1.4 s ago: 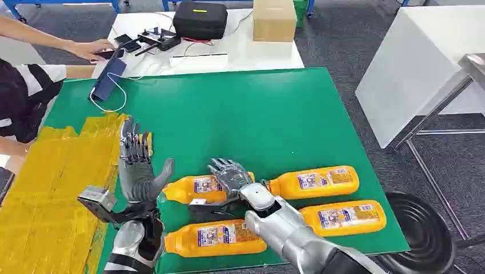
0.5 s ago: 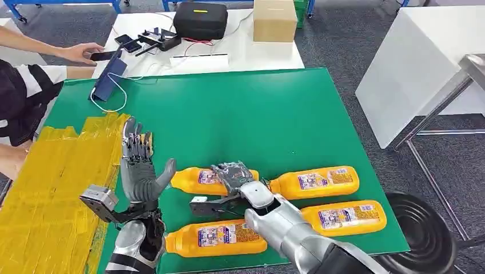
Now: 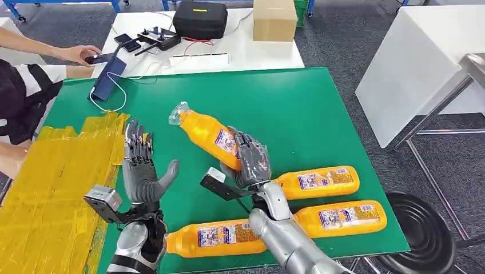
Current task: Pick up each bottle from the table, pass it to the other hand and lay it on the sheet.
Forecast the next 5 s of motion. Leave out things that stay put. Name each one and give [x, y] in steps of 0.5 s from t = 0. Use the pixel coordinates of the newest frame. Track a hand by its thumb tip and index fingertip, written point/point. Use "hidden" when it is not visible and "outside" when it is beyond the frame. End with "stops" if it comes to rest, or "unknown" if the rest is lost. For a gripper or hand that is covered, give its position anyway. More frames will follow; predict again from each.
orange bottle: [212, 139] [204, 144] [196, 150] [189, 154] [185, 154] [182, 155] [168, 145] [148, 129] [135, 159] [124, 167] [125, 165]
smartphone: [100, 58] [90, 67] [80, 75] [72, 82] stops
left robot hand: [176, 161]/[134, 120] [188, 163]/[154, 116] [200, 164]/[175, 113] [208, 166]/[190, 111] [205, 166]/[188, 119] [201, 166]/[185, 127] [188, 159]/[175, 121] [168, 148]/[161, 105] [155, 168]/[152, 137] [145, 174]/[145, 146] [150, 175]/[147, 143]
right robot hand: [222, 164]/[229, 128] [214, 172]/[220, 133] [205, 180]/[210, 137] [198, 186]/[202, 141] [194, 187]/[197, 140] [190, 187]/[192, 139] [184, 187]/[192, 135] [178, 187]/[197, 128] [189, 174]/[219, 117] [191, 174]/[221, 117] [189, 187]/[210, 130]
human hand (person's left) on the right: [89, 65]/[101, 52] [79, 68]/[92, 59] [70, 72]/[82, 66] [62, 74]/[74, 71] [59, 76]/[70, 73] [56, 77]/[67, 74] [57, 78]/[68, 74] [61, 79]/[74, 73] [76, 75]/[92, 72] stops

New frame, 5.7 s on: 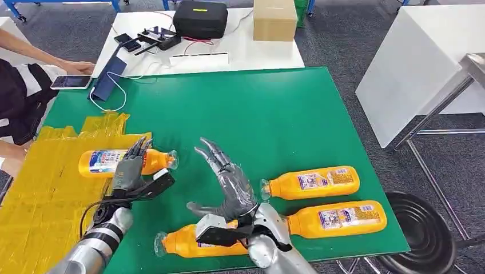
orange bottle: [212, 239] [212, 239] [212, 239] [211, 234] [212, 230] [213, 229] [209, 223] [196, 221] [184, 220] [178, 222] [179, 217]
left robot hand: [155, 176]/[150, 139] [139, 169]/[102, 129] [112, 158]/[63, 120] [113, 158]/[64, 120] [111, 160]/[61, 123] [114, 160]/[63, 121] [122, 157]/[74, 117] [129, 154]/[82, 113] [135, 151]/[90, 111] [137, 150]/[93, 111] [137, 150]/[94, 111]
right robot hand: [187, 205]/[195, 148] [204, 239]/[195, 187] [210, 242]/[198, 195] [223, 247]/[210, 200] [242, 244]/[227, 198] [249, 241]/[234, 198] [241, 233]/[227, 190] [220, 230]/[211, 190] [201, 228]/[196, 192] [194, 233]/[188, 198] [194, 229]/[189, 198]
human hand (person's left) on the right: [79, 74]/[93, 70] [55, 83]/[85, 70] [57, 84]/[80, 72] [60, 73]/[86, 67] [65, 71]/[92, 69] [52, 73]/[77, 70] [49, 74]/[74, 70] [47, 78]/[76, 74] [46, 81]/[77, 78] [47, 83]/[78, 79] [48, 87]/[78, 79]

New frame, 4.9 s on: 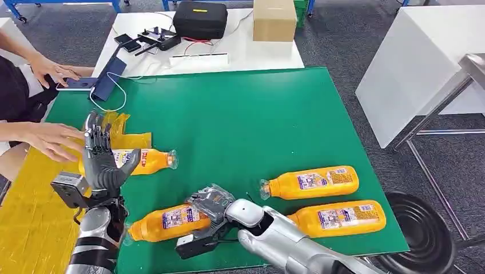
orange bottle: [127, 162] [106, 152] [51, 99] [45, 91] stops
orange bottle: [177, 221] [187, 201] [189, 192] [183, 182] [192, 158] [203, 139] [207, 136] [198, 141] [179, 154] [170, 161] [163, 158]
left robot hand: [137, 150]/[94, 111] [138, 150]/[94, 111] [138, 152]/[94, 111] [137, 153]/[92, 112] [153, 157]/[114, 113] [172, 165]/[145, 116] [181, 175]/[169, 120] [182, 175]/[173, 121] [187, 172]/[181, 121] [186, 171]/[179, 122] [180, 165]/[165, 124]
right robot hand: [192, 232]/[187, 201] [200, 218]/[199, 186] [200, 209]/[201, 177] [195, 201]/[200, 170] [203, 183]/[215, 153] [212, 169]/[230, 140] [215, 167]/[234, 139] [209, 172]/[226, 143] [194, 184]/[209, 152] [187, 191]/[199, 158] [187, 193]/[200, 156]
human hand (person's left) on the right: [48, 87]/[78, 79] [51, 88]/[79, 79] [50, 84]/[78, 78] [53, 75]/[70, 72] [56, 74]/[74, 71] [64, 75]/[84, 72] [74, 75]/[92, 71] stops
human hand (person's right) on the left: [79, 130]/[88, 139] [81, 127]/[83, 151] [39, 96]/[67, 117] [38, 103]/[43, 115] outside outside outside outside outside outside outside

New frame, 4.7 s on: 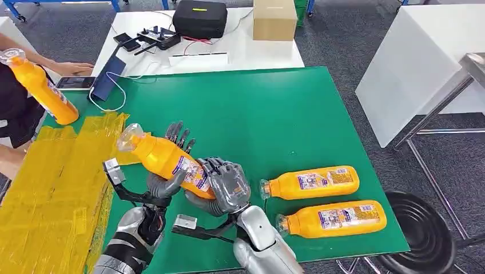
orange bottle: [169, 162] [159, 156] [149, 150] [139, 144] [78, 157] [111, 180] [112, 184] [117, 175] [121, 167] [119, 162] [94, 164]
left robot hand: [184, 171]/[176, 123] [178, 161]/[158, 125] [171, 151]/[139, 126] [164, 142]/[121, 127] [112, 155]/[89, 122] [135, 185]/[137, 154] [136, 189]/[139, 158] [145, 179]/[126, 147] [154, 169]/[112, 137] [163, 162]/[111, 128] [168, 162]/[115, 125]
right robot hand: [186, 193]/[198, 160] [188, 193]/[201, 153] [189, 194]/[204, 147] [190, 194]/[208, 140] [227, 171]/[251, 129] [226, 170]/[258, 123] [225, 172]/[258, 123] [234, 183]/[255, 135] [243, 194]/[252, 147] [282, 204]/[282, 158] [315, 200]/[315, 155]
human hand (person's right) on the left: outside outside outside outside outside outside outside outside [27, 128]/[27, 136] [62, 133]/[67, 147] [63, 140]/[65, 160]

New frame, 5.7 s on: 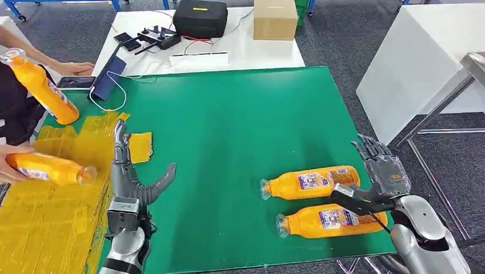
orange bottle: [49, 169] [24, 119] [27, 117] [27, 117] [28, 117] [32, 117] [30, 116] stops
orange bottle: [311, 182] [311, 182] [311, 182] [306, 180] [299, 174] [295, 167] [272, 148] [258, 140] [215, 151] [192, 159] [187, 160]
left robot hand: [173, 164]/[121, 121] [174, 163]/[124, 119] [178, 160]/[129, 114] [181, 160]/[134, 116] [182, 160]/[135, 115] [185, 160]/[139, 116] [191, 166]/[149, 120] [210, 179]/[187, 128] [213, 184]/[201, 127] [212, 183]/[202, 128] [209, 183]/[199, 132]
right robot hand: [349, 188]/[352, 142] [355, 197]/[352, 151] [341, 200]/[336, 161] [319, 196]/[314, 154] [307, 190]/[303, 151] [306, 183]/[302, 153] [289, 169]/[290, 133] [262, 164]/[273, 130] [221, 183]/[232, 150] [200, 194]/[211, 162] [197, 195]/[206, 162]
human hand (person's left) on the right: [76, 74]/[94, 70] [76, 74]/[94, 70] [76, 74]/[94, 70] [75, 75]/[93, 71] [72, 75]/[89, 72] [64, 74]/[79, 75] [66, 76]/[82, 74] [60, 76]/[77, 75] [59, 78]/[78, 74] [59, 79]/[81, 73] [59, 79]/[83, 73]
human hand (person's right) on the left: [34, 149]/[29, 178] [17, 127]/[47, 147] [14, 123]/[29, 145] outside outside outside outside outside outside outside outside

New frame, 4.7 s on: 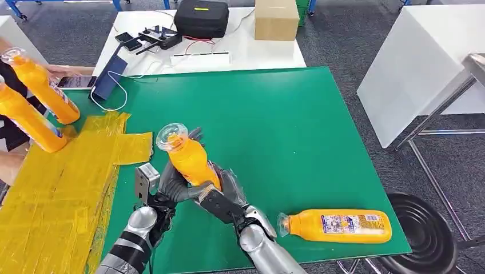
orange bottle: [191, 159] [184, 161] [181, 159] [177, 156] [143, 153] [89, 150] [103, 162] [101, 162] [99, 163] [106, 160] [115, 155]
left robot hand: [211, 183]/[201, 129] [207, 183]/[198, 134] [203, 176]/[180, 136] [200, 168]/[162, 139] [164, 163]/[132, 135] [108, 159]/[92, 126] [113, 171]/[106, 139] [110, 172]/[96, 136] [107, 174]/[85, 134] [110, 177]/[87, 137] [115, 180]/[95, 142]
right robot hand: [199, 194]/[210, 162] [195, 195]/[203, 162] [191, 202]/[202, 161] [188, 209]/[200, 159] [196, 204]/[215, 150] [211, 191]/[240, 135] [210, 193]/[236, 137] [209, 195]/[232, 139] [209, 197]/[227, 141] [216, 202]/[228, 149] [220, 205]/[230, 152]
human hand (person's left) on the right: [59, 79]/[82, 73] [59, 79]/[83, 73] [67, 77]/[88, 72] [76, 76]/[92, 71] stops
human hand (person's right) on the left: outside outside outside [27, 77]/[32, 92] [28, 77]/[32, 92] [29, 76]/[33, 92] [41, 82]/[40, 97] [52, 83]/[45, 97] [63, 83]/[49, 97] [66, 83]/[51, 97] [68, 83]/[52, 97]

